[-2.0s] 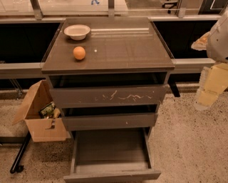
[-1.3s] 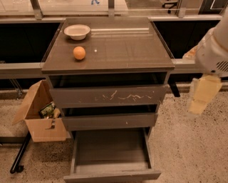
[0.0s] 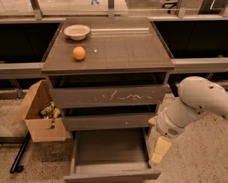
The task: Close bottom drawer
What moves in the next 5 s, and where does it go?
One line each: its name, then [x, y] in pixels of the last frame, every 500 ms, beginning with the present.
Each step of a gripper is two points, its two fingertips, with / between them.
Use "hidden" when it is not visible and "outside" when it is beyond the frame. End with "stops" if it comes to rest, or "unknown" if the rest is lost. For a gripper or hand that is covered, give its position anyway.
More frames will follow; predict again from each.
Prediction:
white robot gripper with yellow fingers: [149, 122]/[152, 165] [144, 128]/[147, 170] [134, 140]/[140, 180] [130, 151]/[136, 182] [125, 162]/[132, 182] [123, 164]/[129, 182] [121, 166]/[127, 182] [122, 175]/[126, 182] [123, 182]/[124, 182] stops

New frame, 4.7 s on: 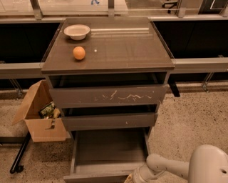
grey drawer: [112, 157] [112, 156] [112, 155] [112, 155] [112, 153] [111, 149] [111, 146] [111, 144] [111, 142] [111, 140] [111, 137]
white robot gripper with yellow fingers: [124, 182]/[125, 182] [123, 182]/[125, 182] [123, 182]/[124, 182] [123, 180]/[125, 182] [123, 173]/[127, 182] [124, 167]/[127, 182] [123, 162]/[125, 180] [123, 161]/[124, 170] [123, 160]/[124, 162] [123, 157]/[124, 160] [123, 152]/[124, 160]

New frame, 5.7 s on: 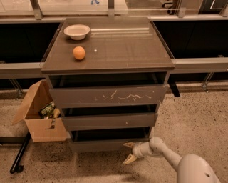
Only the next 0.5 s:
white robot gripper with yellow fingers: [123, 144]/[124, 163] [125, 141]/[126, 168]

